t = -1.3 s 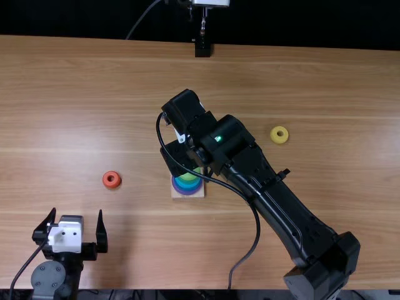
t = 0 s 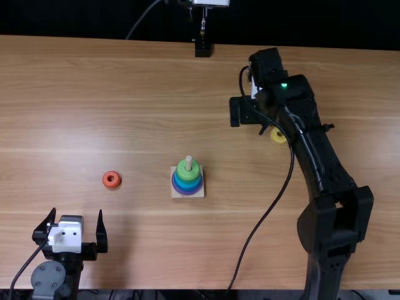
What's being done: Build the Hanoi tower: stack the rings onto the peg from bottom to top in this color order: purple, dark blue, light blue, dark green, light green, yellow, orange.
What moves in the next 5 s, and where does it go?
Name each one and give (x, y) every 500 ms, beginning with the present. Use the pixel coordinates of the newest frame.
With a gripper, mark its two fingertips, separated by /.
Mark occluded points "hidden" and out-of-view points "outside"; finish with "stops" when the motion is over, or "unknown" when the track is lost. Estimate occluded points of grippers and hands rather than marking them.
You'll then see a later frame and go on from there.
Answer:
robot's right gripper: (236, 114)/(272, 112) (256, 118)/(292, 120) (259, 125)/(293, 128) (263, 128)/(297, 131) (264, 131)/(295, 135) (270, 132)/(288, 134) (271, 120)/(290, 121) (240, 121)/(260, 116) (200, 152)/(219, 141) (184, 158)/(203, 146) (181, 160)/(200, 147)

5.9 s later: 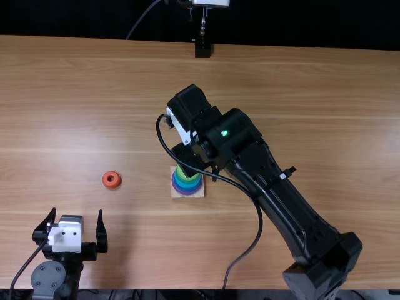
robot's right gripper: (179, 161)/(197, 149) (174, 166)/(197, 149) (163, 157)/(194, 136) (210, 117)/(248, 105) (275, 111)/(319, 110) (309, 138)/(356, 141) (302, 180)/(347, 179) (295, 198)/(338, 197) (290, 203)/(332, 202) (288, 208)/(329, 208) (288, 208)/(329, 208)

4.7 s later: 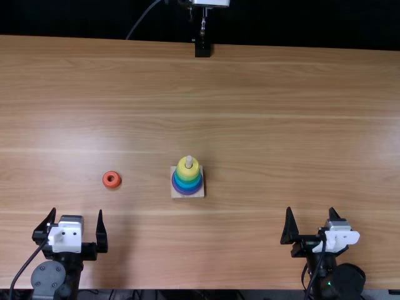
robot's left gripper: (58, 210)/(101, 212) (58, 210)/(101, 212) (61, 209)/(103, 211) (65, 177)/(108, 181) (72, 175)/(112, 181) (88, 182)/(124, 187) (92, 178)/(127, 183) (92, 174)/(128, 179) (93, 175)/(128, 180) (93, 175)/(128, 180) (92, 179)/(127, 184)

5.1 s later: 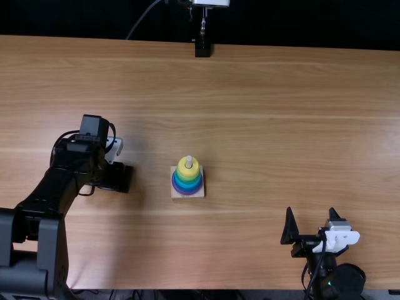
robot's left gripper: (93, 179)/(127, 184) (104, 182)/(119, 184) (104, 175)/(122, 178) (94, 166)/(114, 170) (128, 155)/(147, 163) (163, 154)/(181, 163) (177, 157)/(195, 166) (181, 155)/(199, 164) (181, 156)/(200, 165) (172, 146)/(203, 160) (151, 103)/(188, 114)

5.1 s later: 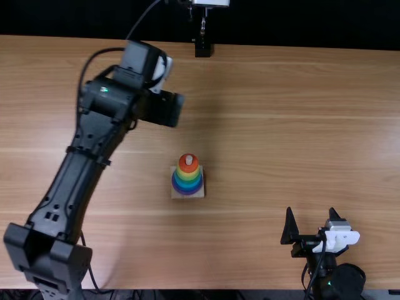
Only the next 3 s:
robot's left gripper: (139, 99)/(177, 108) (71, 83)/(117, 84) (47, 124)/(97, 124) (45, 183)/(92, 182) (55, 200)/(98, 199) (58, 202)/(101, 202) (60, 211)/(101, 210)

